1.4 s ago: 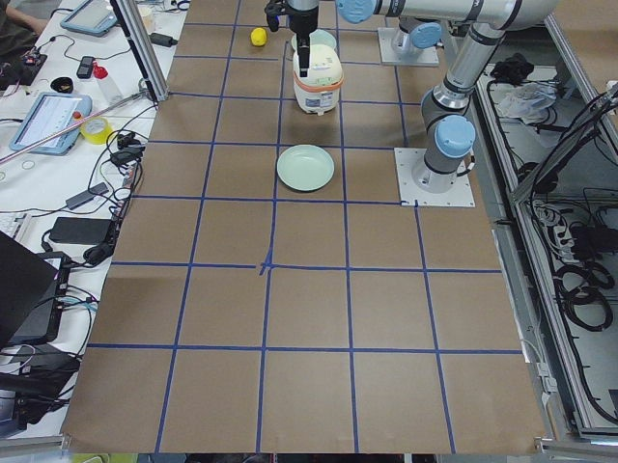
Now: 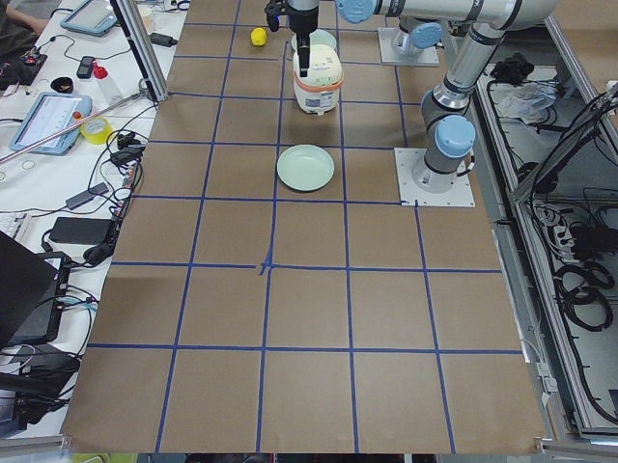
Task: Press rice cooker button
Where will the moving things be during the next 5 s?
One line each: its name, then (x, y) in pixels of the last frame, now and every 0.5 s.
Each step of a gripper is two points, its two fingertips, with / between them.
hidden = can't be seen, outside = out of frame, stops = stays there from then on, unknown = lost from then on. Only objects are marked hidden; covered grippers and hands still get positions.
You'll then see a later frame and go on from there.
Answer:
right black gripper: (308, 21)/(308, 19) (309, 25)/(309, 23) (311, 28)/(311, 26) (312, 32)/(312, 30) (313, 38)/(313, 36) (314, 44)/(314, 43) (314, 48)/(314, 46) (313, 44)/(313, 42) (311, 30)/(311, 28) (309, 23)/(309, 22) (309, 21)/(309, 20)

